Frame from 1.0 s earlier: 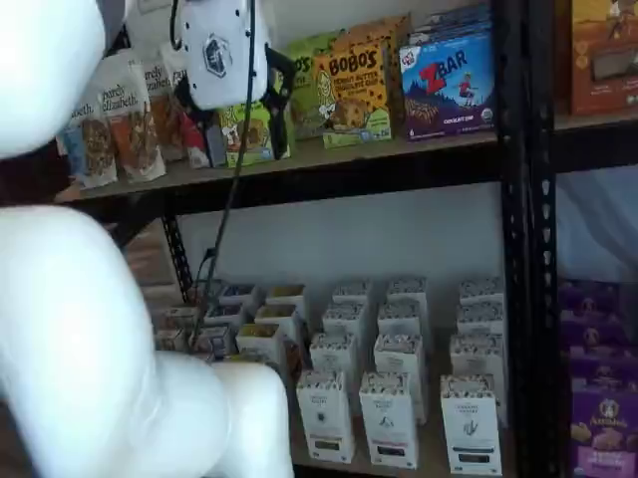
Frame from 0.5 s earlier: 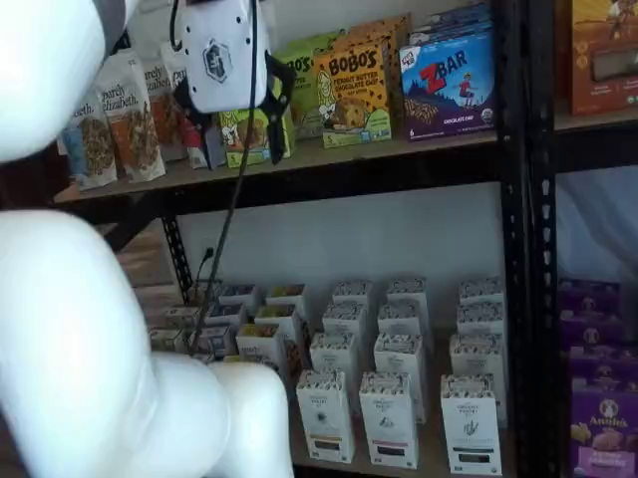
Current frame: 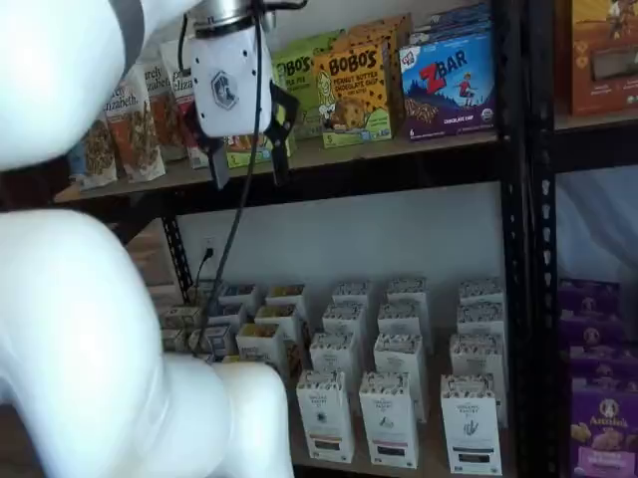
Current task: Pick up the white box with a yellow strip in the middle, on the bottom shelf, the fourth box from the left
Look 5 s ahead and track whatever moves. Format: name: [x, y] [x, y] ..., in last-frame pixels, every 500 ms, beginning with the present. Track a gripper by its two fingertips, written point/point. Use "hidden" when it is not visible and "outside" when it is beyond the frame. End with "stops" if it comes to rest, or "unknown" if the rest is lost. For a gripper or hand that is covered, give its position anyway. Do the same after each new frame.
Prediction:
gripper: [224, 174]/[279, 171] [232, 199]/[285, 197] [235, 227]/[285, 227] [242, 260]/[290, 257] [250, 291]/[297, 289] [257, 308]/[302, 307] [261, 322]/[303, 321] [262, 329]/[302, 329] [263, 331]/[303, 331] [272, 334]/[311, 334] [284, 348]/[322, 347]

